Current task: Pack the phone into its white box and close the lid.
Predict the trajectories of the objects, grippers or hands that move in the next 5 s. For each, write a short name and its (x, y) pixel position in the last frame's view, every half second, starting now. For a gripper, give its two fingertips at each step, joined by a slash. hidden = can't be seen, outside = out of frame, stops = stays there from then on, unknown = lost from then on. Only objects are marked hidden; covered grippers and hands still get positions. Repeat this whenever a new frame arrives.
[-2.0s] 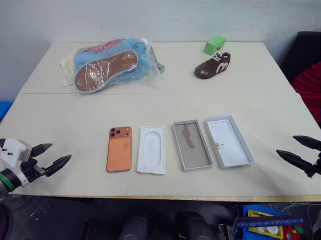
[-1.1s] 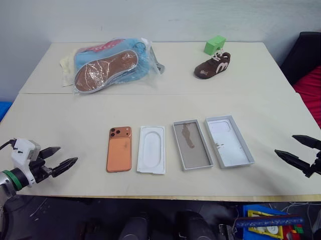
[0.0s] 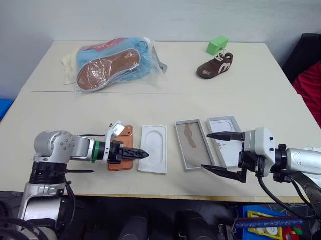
white insert tray: (153, 149) (159, 149) (153, 145) (145, 147) (155, 141) (181, 141) (190, 145) stops
left gripper: (149, 155)/(145, 157) (152, 156)/(149, 157) (144, 152)/(142, 152) (134, 154)/(132, 155) (143, 148)/(141, 149) (169, 145)/(167, 146) (181, 147)/(177, 148) (188, 144)/(180, 145) (186, 135)/(178, 141) (150, 139)/(154, 156) (153, 139)/(156, 159)
right gripper: (206, 136)/(201, 165) (207, 139)/(201, 167) (203, 148)/(201, 176) (189, 164)/(188, 171) (180, 167)/(180, 172) (203, 154)/(199, 179) (224, 146)/(215, 172) (225, 146)/(214, 172) (215, 137)/(206, 163) (185, 140)/(183, 149) (185, 140)/(184, 145)

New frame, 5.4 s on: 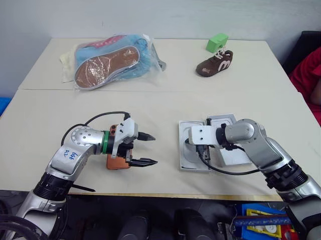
orange smartphone: (119, 147) (115, 148) (119, 147) (130, 148) (134, 148) (129, 147) (126, 143) (172, 140) (191, 143) (189, 145) (196, 145)
white box lid with phone picture: (230, 140) (226, 139) (229, 140) (233, 144) (234, 146) (231, 144) stops
left gripper: (156, 139)/(158, 162) (110, 147)/(116, 159) (110, 151)/(107, 155) (128, 148)/(120, 151) (137, 146)/(129, 149) (143, 148)/(138, 150) (137, 150)/(133, 151) (182, 148)/(178, 149) (203, 150)/(198, 151) (209, 153)/(195, 153) (213, 156)/(193, 152)
right gripper: (185, 140)/(185, 143) (162, 138)/(162, 140) (146, 147)/(146, 149) (146, 148)/(146, 150) (146, 147)/(146, 149) (143, 150)/(143, 152) (160, 137)/(160, 142) (208, 136)/(202, 158) (223, 136)/(213, 160) (225, 134)/(214, 158) (225, 132)/(213, 156)

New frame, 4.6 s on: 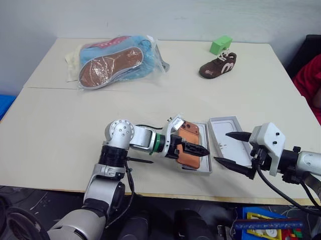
orange smartphone: (189, 145) (198, 145) (197, 147) (199, 147) (200, 147) (201, 146) (201, 146) (202, 146) (202, 146) (201, 146) (197, 146)
white box lid with phone picture: (231, 143) (231, 143) (231, 143) (234, 144) (232, 143) (229, 142) (229, 142) (230, 143) (231, 142) (232, 139) (200, 123)
left gripper: (210, 153)/(194, 154) (214, 157)/(193, 152) (196, 158)/(183, 147) (159, 138)/(155, 156) (153, 127)/(151, 152) (155, 127)/(153, 152) (154, 128)/(153, 152) (154, 129)/(153, 153) (156, 130)/(154, 154) (158, 130)/(156, 154) (156, 136)/(155, 160)
right gripper: (225, 134)/(214, 157) (225, 132)/(213, 155) (227, 135)/(214, 157) (227, 141)/(213, 153) (223, 146)/(214, 151) (222, 147)/(218, 149) (221, 145)/(217, 147) (222, 148)/(218, 150) (222, 149)/(218, 151) (222, 148)/(219, 149) (197, 133)/(194, 130)

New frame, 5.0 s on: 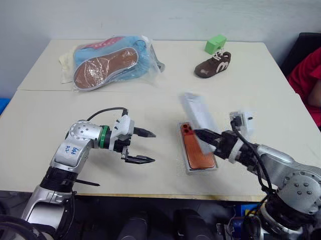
orange smartphone: (197, 146) (195, 146) (197, 146) (200, 146) (203, 147) (205, 148) (204, 147) (205, 147) hidden hidden hidden
white insert tray: (197, 146) (195, 146) (197, 146) (200, 146) (203, 147) (205, 149) hidden hidden hidden hidden hidden
white box base with grey interior: (198, 147) (195, 146) (197, 146) (200, 147) (203, 148) (205, 149) (205, 149) (205, 149) (206, 151) (205, 152) (204, 152)
white box lid with phone picture: (200, 123) (170, 136) (173, 140) (185, 141) (191, 142) (199, 142) (205, 142) (206, 142) (208, 147) (206, 151) (204, 151)
left gripper: (156, 136)/(155, 160) (143, 133)/(147, 151) (156, 131)/(158, 140) (180, 128)/(180, 132) (180, 130)/(180, 131) (174, 140)/(174, 142) (186, 136)/(186, 137) (181, 113)/(181, 115) (187, 118)/(187, 120) (193, 122)/(193, 124) (186, 134)/(186, 138)
right gripper: (197, 133)/(194, 130) (169, 142)/(166, 140) (181, 143)/(176, 142) (207, 142)/(199, 143) (210, 156)/(203, 162) (204, 174)/(204, 177) (206, 173)/(205, 175) (202, 165)/(201, 167) (204, 171)/(204, 173) (206, 166)/(206, 168) (215, 162)/(214, 168)

